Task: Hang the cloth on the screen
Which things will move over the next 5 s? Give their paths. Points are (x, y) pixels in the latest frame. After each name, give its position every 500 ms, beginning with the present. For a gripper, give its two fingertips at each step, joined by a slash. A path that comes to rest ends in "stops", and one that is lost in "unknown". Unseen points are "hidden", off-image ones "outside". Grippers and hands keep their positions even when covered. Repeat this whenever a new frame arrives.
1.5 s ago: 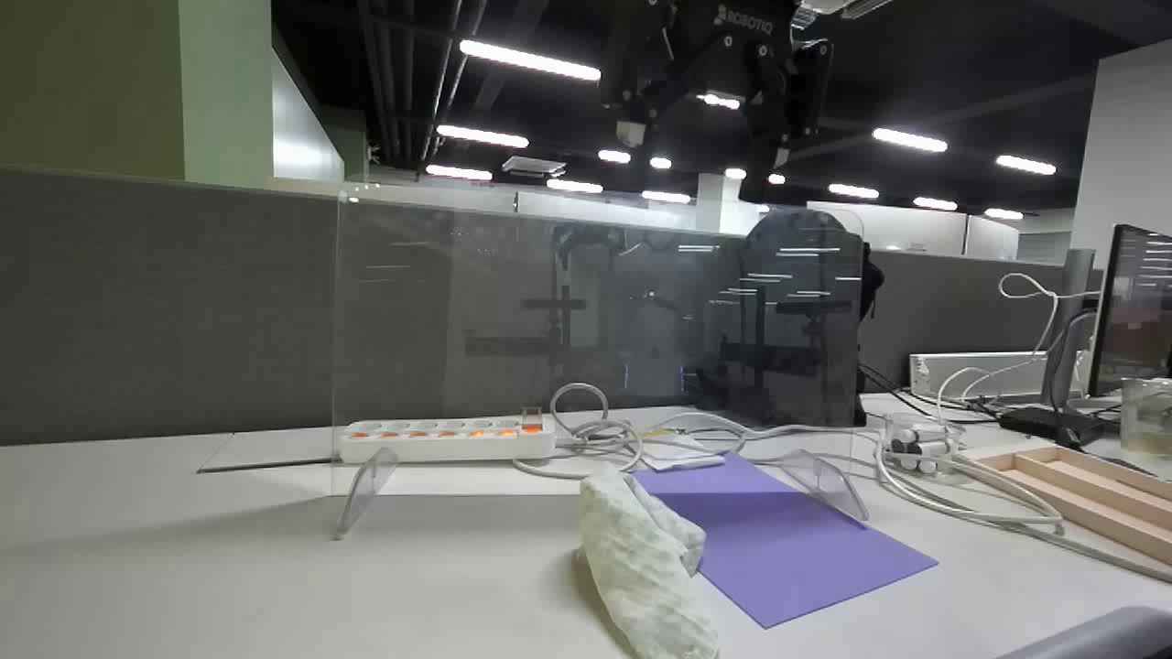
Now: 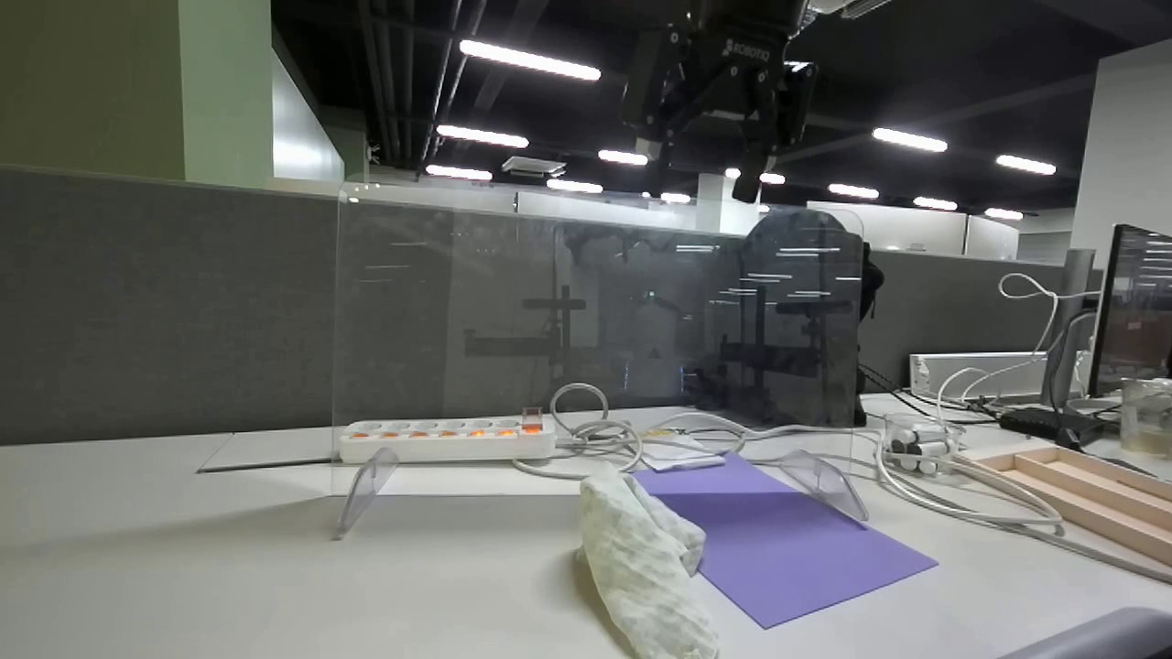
pale green patterned cloth: (645, 566) (645, 566) (645, 566) (645, 566) (645, 566) (645, 566) (646, 569) (643, 569) (637, 564) (570, 464) (579, 421)
gripper: (738, 197)/(655, 192) (697, 294)/(624, 287) (682, 354)/(609, 354) (676, 387)/(605, 394) (666, 450)/(596, 468) (671, 496)/(604, 522) (668, 519)/(625, 543) (633, 536)/(621, 543) (606, 519)/(605, 519) (565, 340)/(564, 340) (570, 263)/(569, 263)

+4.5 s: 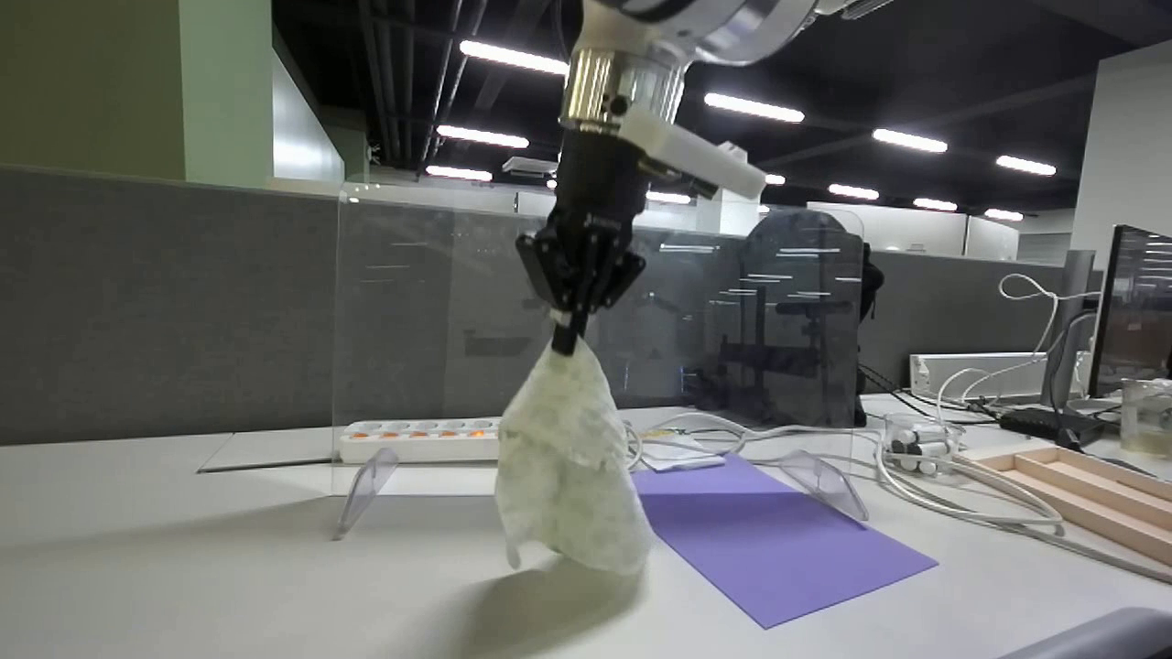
pale green patterned cloth: (569, 467) (578, 424) (574, 402) (576, 292) (570, 204) (616, 173) (649, 195) (662, 226) (665, 249) stops
gripper: (565, 354)/(564, 354) (570, 260)/(569, 260) (567, 247)/(566, 247) (562, 155)/(561, 155) (579, 68)/(577, 68) (630, 44)/(629, 44) (658, 81)/(657, 81) (654, 128)/(653, 128) (658, 155)/(657, 155) (658, 172)/(657, 172) (625, 187)/(621, 187)

